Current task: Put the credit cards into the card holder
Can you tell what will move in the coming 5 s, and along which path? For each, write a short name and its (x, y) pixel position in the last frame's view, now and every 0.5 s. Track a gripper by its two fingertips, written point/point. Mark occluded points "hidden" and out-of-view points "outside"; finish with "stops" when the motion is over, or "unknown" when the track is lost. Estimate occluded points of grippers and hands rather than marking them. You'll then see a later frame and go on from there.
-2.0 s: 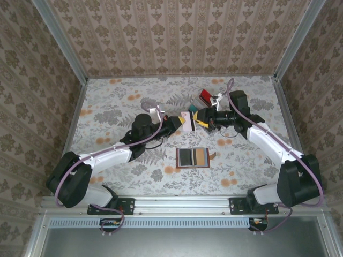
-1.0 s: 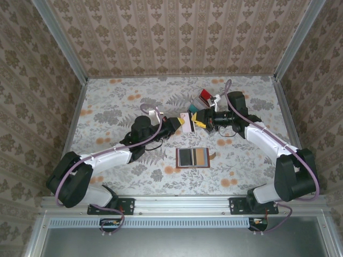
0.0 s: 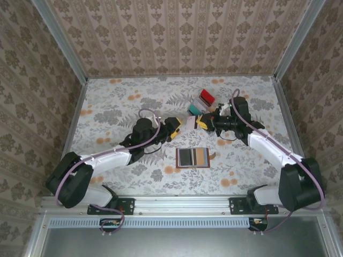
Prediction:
pale pink card with black stripe: (193, 123) (201, 126) (203, 143) (204, 149) (204, 154) (203, 154) (201, 152) (198, 151) (196, 151) stops
robot's left gripper: (178, 129)/(181, 122) (173, 136)/(177, 129) (167, 145)/(175, 139) (166, 154)/(176, 150) (170, 156)/(179, 153) (172, 158)/(180, 155) (172, 157)/(180, 155) (171, 156)/(179, 153) (171, 155)/(179, 152) (171, 155)/(179, 152) (169, 153)/(179, 149)
robot's right gripper: (197, 122)/(197, 122) (206, 126)/(206, 126) (206, 142)/(206, 142) (211, 154)/(211, 154) (210, 154)/(210, 154) (207, 153)/(207, 153) (205, 150)/(206, 150) (203, 150)/(203, 150) (198, 148)/(198, 148) stops

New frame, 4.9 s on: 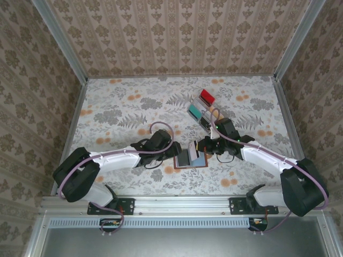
pale pink card with black stripe: (193, 151) (193, 152) (209, 141) (195, 156) (191, 156) (190, 156) (189, 156) (188, 157) (187, 157) (185, 158) (182, 158)
robot's right gripper: (197, 148)/(197, 148) (197, 149)/(197, 149) (210, 140)/(210, 140) (197, 154)/(198, 154) (195, 154)/(195, 154) (195, 152)/(195, 152) (193, 155)/(193, 155) (191, 155)/(191, 155) (188, 156)/(191, 157) (191, 157)/(191, 157) (187, 156)/(188, 156)

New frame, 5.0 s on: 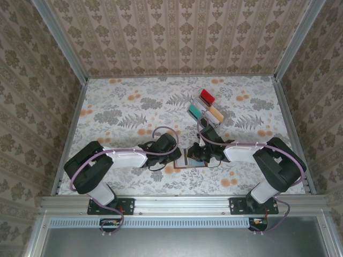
robot's left gripper: (173, 156)/(178, 154) (173, 157)/(178, 155) (172, 158)/(178, 155) (170, 158)/(177, 156) (168, 156)/(176, 153) (167, 153)/(175, 150) stops
robot's right gripper: (187, 156)/(188, 156) (189, 155)/(192, 156) (186, 158)/(187, 158) (192, 136)/(197, 136) (203, 126)/(210, 123) (206, 126)/(212, 122) (208, 125)/(212, 122) stops

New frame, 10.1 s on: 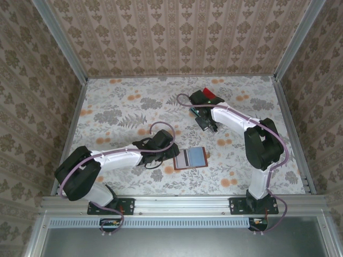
black credit card: (202, 123) (204, 121) (206, 120) (211, 125) (202, 128) (193, 131) (187, 133) (186, 131) (186, 135) (186, 147) (187, 156)
robot's left gripper: (167, 154)/(176, 151) (167, 154)/(176, 151) (167, 154)/(176, 151) (167, 150)/(175, 147) (167, 149)/(175, 145) (169, 140)/(178, 135) (177, 133)/(183, 128) (181, 132)/(183, 130) (181, 133)/(181, 133) (181, 149)/(181, 149) (183, 154)/(184, 154)
robot's right gripper: (209, 122)/(209, 122) (209, 122)/(209, 122) (209, 120)/(209, 120) (210, 121)/(210, 121) (212, 131)/(212, 131) (197, 134)/(198, 135) (192, 133)/(192, 133) (191, 131)/(191, 131) (193, 135)/(195, 137) (198, 152)/(200, 152) (204, 157)/(205, 157)

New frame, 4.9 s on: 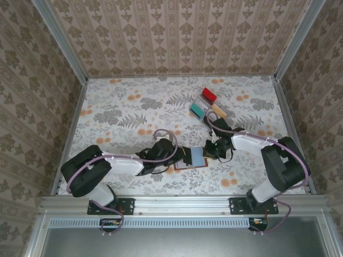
black credit card: (186, 155) (188, 157) (186, 155) (183, 154) (189, 155) (190, 156) (192, 156) stops
robot's left gripper: (183, 153)/(183, 153) (184, 155)/(184, 155) (186, 155)/(186, 155) (179, 151)/(179, 151) (185, 153)/(185, 153) (186, 154)/(186, 154) (188, 154)/(188, 154) (189, 155)/(192, 153) (188, 157)/(190, 156) (190, 157)/(194, 155) (179, 158)/(188, 154)

